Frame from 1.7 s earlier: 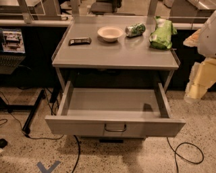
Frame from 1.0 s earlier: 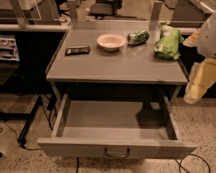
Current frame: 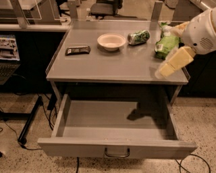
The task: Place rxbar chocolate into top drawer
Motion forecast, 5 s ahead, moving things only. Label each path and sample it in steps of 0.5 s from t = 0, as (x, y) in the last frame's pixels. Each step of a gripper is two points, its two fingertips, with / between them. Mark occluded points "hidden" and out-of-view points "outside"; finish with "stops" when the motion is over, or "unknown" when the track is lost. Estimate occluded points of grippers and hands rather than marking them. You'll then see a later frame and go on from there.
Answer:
robot gripper with yellow fingers: (158, 75)/(170, 30) (146, 61)/(160, 19) (133, 46)/(149, 8) (122, 38)/(139, 3) (113, 43)/(131, 11) (102, 46)/(118, 17) (93, 50)/(108, 24) (92, 51)/(108, 25) (86, 51)/(100, 25) (80, 52)/(93, 26) (82, 53)/(94, 29)

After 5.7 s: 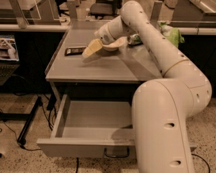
robot gripper with yellow fingers: (84, 56)/(95, 34) (82, 57)/(93, 35) (80, 57)/(90, 36) (77, 58)/(87, 37) (75, 59)/(84, 38) (75, 60)/(84, 40) (75, 62)/(83, 42) (74, 62)/(82, 42) (74, 60)/(81, 43) (74, 57)/(79, 45) (75, 54)/(77, 47)

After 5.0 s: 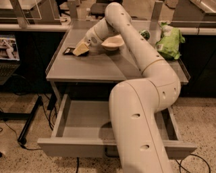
black rxbar chocolate bar: (76, 52) (75, 52) (80, 50) (87, 53) (93, 55) (99, 54) (98, 50) (100, 56) (103, 63) (113, 80) (114, 92)
robot gripper with yellow fingers: (75, 54)/(77, 47) (74, 54)/(76, 47) (79, 53)/(80, 45) (86, 55)/(86, 47) (94, 58)/(92, 49) (100, 58)/(99, 46) (99, 56)/(99, 41) (101, 62)/(102, 47) (103, 68)/(105, 54) (111, 87)/(115, 73) (112, 98)/(117, 85)

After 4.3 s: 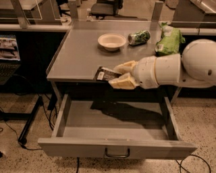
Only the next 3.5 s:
black rxbar chocolate bar: (112, 76) (114, 88) (115, 99) (121, 104) (125, 109) (125, 117) (125, 119) (125, 119)
robot gripper with yellow fingers: (110, 83)/(115, 69) (112, 94)/(117, 81) (113, 105)/(119, 93) (118, 109)/(124, 99) (121, 114)/(127, 104) (122, 121)/(128, 112) (122, 123)/(129, 115) (122, 123)/(129, 115)

